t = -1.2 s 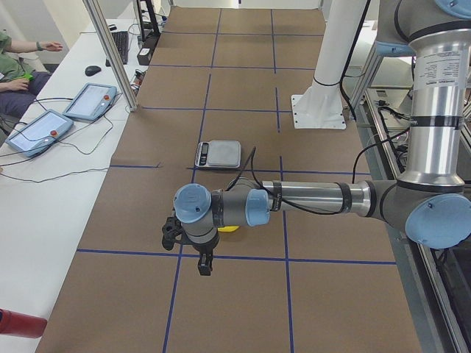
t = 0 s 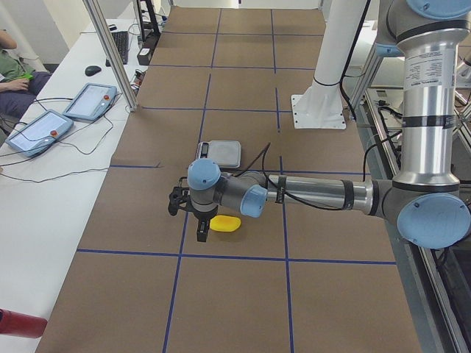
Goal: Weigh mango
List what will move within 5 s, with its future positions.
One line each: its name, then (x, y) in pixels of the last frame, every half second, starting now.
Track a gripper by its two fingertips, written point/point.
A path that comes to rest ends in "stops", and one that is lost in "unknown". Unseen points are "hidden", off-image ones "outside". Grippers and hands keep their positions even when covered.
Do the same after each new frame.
yellow mango: (225, 224) (225, 224) (225, 221) (225, 217) (225, 214) (220, 183) (217, 161) (218, 151) (219, 147) stops
black robot gripper: (201, 241)/(203, 232) (218, 235)/(220, 224) (221, 231)/(222, 221) (222, 228)/(223, 218) (223, 224)/(224, 214) (217, 192)/(219, 184) (215, 168)/(217, 161) (218, 158)/(218, 150) (217, 152)/(218, 145) (215, 150)/(216, 143) (207, 187)/(208, 180)

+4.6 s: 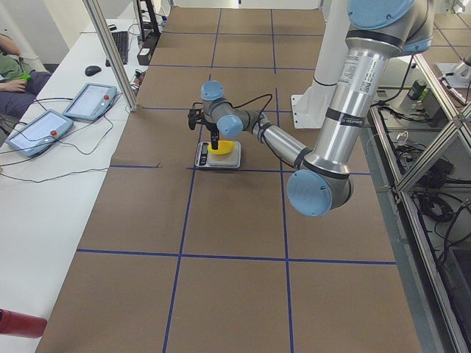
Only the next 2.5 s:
black robot gripper: (215, 149)/(216, 143) (206, 191)/(208, 184) (197, 234)/(200, 226) (188, 276)/(192, 268) (191, 279)/(194, 271) (194, 282)/(197, 274)

